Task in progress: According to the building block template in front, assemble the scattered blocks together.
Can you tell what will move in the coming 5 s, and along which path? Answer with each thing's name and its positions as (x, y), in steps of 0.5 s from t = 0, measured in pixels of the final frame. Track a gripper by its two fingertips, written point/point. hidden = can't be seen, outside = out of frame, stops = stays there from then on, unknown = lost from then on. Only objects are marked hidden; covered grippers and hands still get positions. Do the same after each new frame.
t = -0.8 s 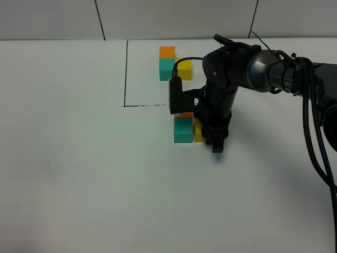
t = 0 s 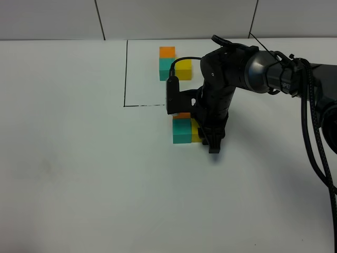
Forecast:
black gripper: (205, 142)/(204, 124) (204, 143)/(203, 124) (203, 143)/(202, 124) (202, 145)/(201, 123) (205, 146)/(203, 122) (221, 141)/(214, 121) (245, 120)/(239, 98) (292, 101)/(291, 81) (336, 99)/(336, 79) outside outside

